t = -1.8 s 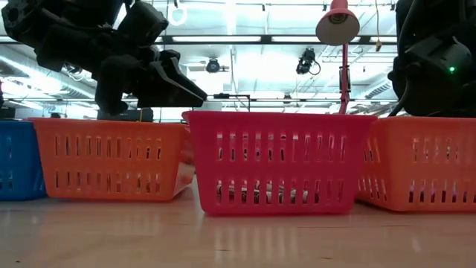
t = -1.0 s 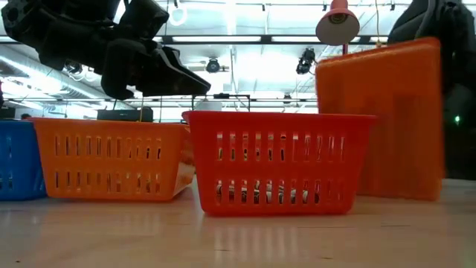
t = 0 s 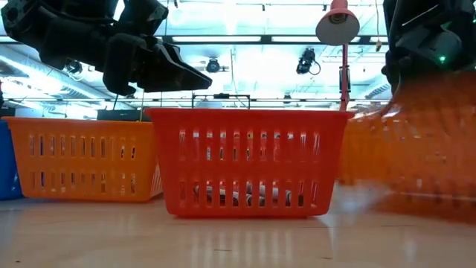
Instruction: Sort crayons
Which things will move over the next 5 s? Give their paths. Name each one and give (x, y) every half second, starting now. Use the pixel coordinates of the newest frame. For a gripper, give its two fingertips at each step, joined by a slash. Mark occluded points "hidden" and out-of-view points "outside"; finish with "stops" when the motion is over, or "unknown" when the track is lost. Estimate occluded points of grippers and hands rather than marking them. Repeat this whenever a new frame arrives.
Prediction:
orange plastic basket: (416, 147) (425, 165) stops
robot's left gripper: (212, 81)/(209, 83) (211, 81)/(208, 83) (210, 81)/(206, 83) (210, 82)/(206, 84) (210, 82)/(206, 84) (210, 82)/(206, 84) (203, 100)/(197, 104) (193, 103)/(183, 108) (191, 103)/(182, 107) (191, 104)/(181, 109) (190, 107)/(180, 112)
robot's right gripper: outside/(460, 138) outside/(466, 158) outside outside (465, 156)/(470, 151) (473, 155)/outside (466, 170)/outside (406, 166)/(419, 169) outside outside outside

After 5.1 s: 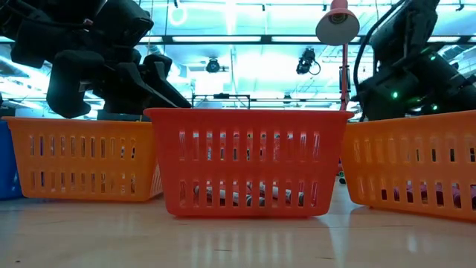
robot's left gripper: (189, 108)/(179, 113) (189, 107)/(179, 112) (188, 107)/(178, 112) (187, 105)/(175, 111) (187, 106)/(175, 111) (184, 105)/(172, 111) (183, 102)/(173, 109) (180, 85)/(169, 89) (181, 84)/(170, 89) stops
robot's right gripper: outside outside (425, 155)/(426, 152) (443, 171)/(448, 163) (461, 179)/(465, 172) (461, 183)/(461, 182) (423, 175)/(424, 175) (415, 164)/(417, 163) (389, 174)/(395, 175) (393, 188)/(398, 187) (357, 166)/(367, 167)

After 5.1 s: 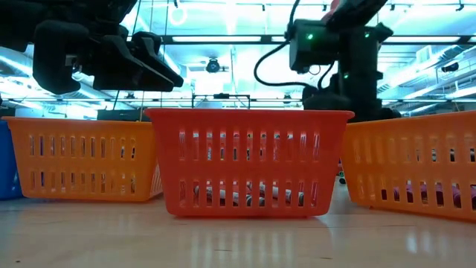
gray crayon: hidden hidden hidden hidden hidden hidden (229, 112) (220, 93) (213, 71) (210, 54) (210, 55)
robot's left gripper: (182, 82)/(171, 86) (181, 83)/(171, 87) (181, 84)/(170, 88) (180, 85)/(170, 88) (192, 77)/(186, 80) (208, 87)/(206, 82) (209, 99)/(212, 92) (206, 108)/(210, 104) (212, 91)/(215, 86) (215, 81)/(218, 76) (217, 76)/(217, 75)
robot's right gripper: (349, 166)/(361, 166) (354, 185)/(367, 183) (362, 184)/(369, 183) (356, 179)/(357, 179) (339, 169)/(340, 168) (268, 138)/(269, 139) (230, 114)/(231, 115) (217, 82)/(217, 82) (213, 65)/(214, 66) (210, 49)/(211, 51) (210, 56)/(210, 59)

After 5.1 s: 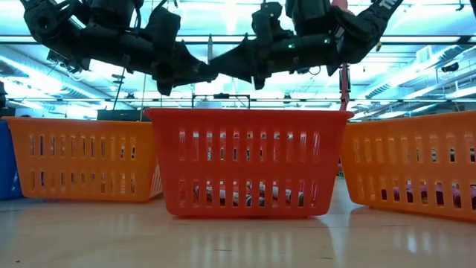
gray crayon: (210, 55) (192, 60) (110, 73) (27, 75) (18, 106) (61, 112) hidden hidden hidden hidden hidden
robot's left gripper: (217, 75)/(218, 73) (197, 75)/(198, 72) (85, 79)/(87, 72) outside/(4, 72) (17, 114)/(24, 111) (37, 129)/(45, 126) (37, 131)/(53, 124) (72, 95)/(81, 92) (135, 95)/(138, 95) (175, 97)/(178, 98) (208, 125)/(212, 124)
robot's right gripper: (211, 61)/(212, 65) (253, 74)/(253, 81) (267, 57)/(266, 65) (269, 63)/(266, 68) (266, 61)/(265, 66) (266, 63)/(265, 66) (266, 67)/(265, 70) (266, 73)/(266, 74) (259, 102)/(260, 106) (264, 120)/(266, 122) (269, 126)/(270, 128)

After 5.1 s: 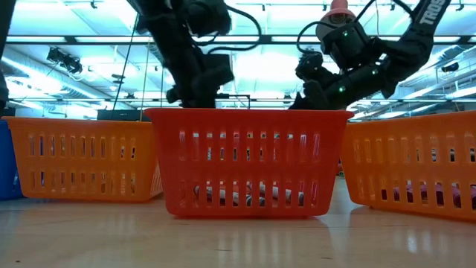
gray crayon: hidden hidden hidden hidden hidden hidden hidden (141, 92) (60, 92) (43, 108) hidden
robot's left gripper: (214, 129)/(217, 129) (257, 133)/(262, 132) (280, 150)/(285, 148) (274, 160)/(288, 156) (268, 179)/(281, 179) (260, 182)/(262, 183) (229, 157)/(230, 157) (162, 103)/(162, 103) (51, 81)/(53, 81) (35, 112)/(37, 113) (68, 124)/(70, 124)
robot's right gripper: (271, 124)/(273, 125) (281, 124)/(283, 124) (297, 120)/(300, 119) (297, 121)/(300, 120) (296, 120)/(299, 120) (296, 120)/(299, 120) (296, 120)/(298, 120) (297, 121)/(299, 121) (295, 117)/(297, 118) (293, 115)/(296, 115) (289, 106)/(291, 108)

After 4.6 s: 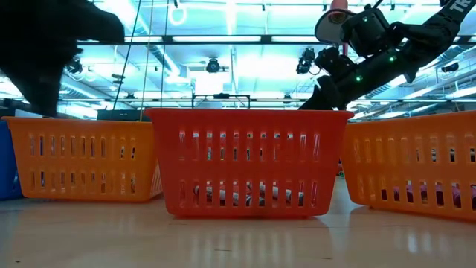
robot's left gripper: (43, 114)/(45, 114) (64, 135)/(66, 135) (53, 143)/(64, 144) (84, 115)/(95, 114) (161, 115)/(164, 117) (240, 91)/(240, 95) (270, 120)/(271, 120) (279, 145)/(283, 143) (281, 157)/(292, 156) (282, 176)/(296, 174) (271, 181)/(283, 183)
robot's right gripper: (293, 115)/(296, 116) (287, 103)/(290, 104) (285, 96)/(287, 98) (286, 99)/(288, 100) (287, 101)/(289, 102) (295, 117)/(296, 117) (310, 137)/(312, 137) (303, 127)/(306, 127) (304, 130)/(306, 131) (320, 142)/(322, 141) (322, 144)/(324, 144)

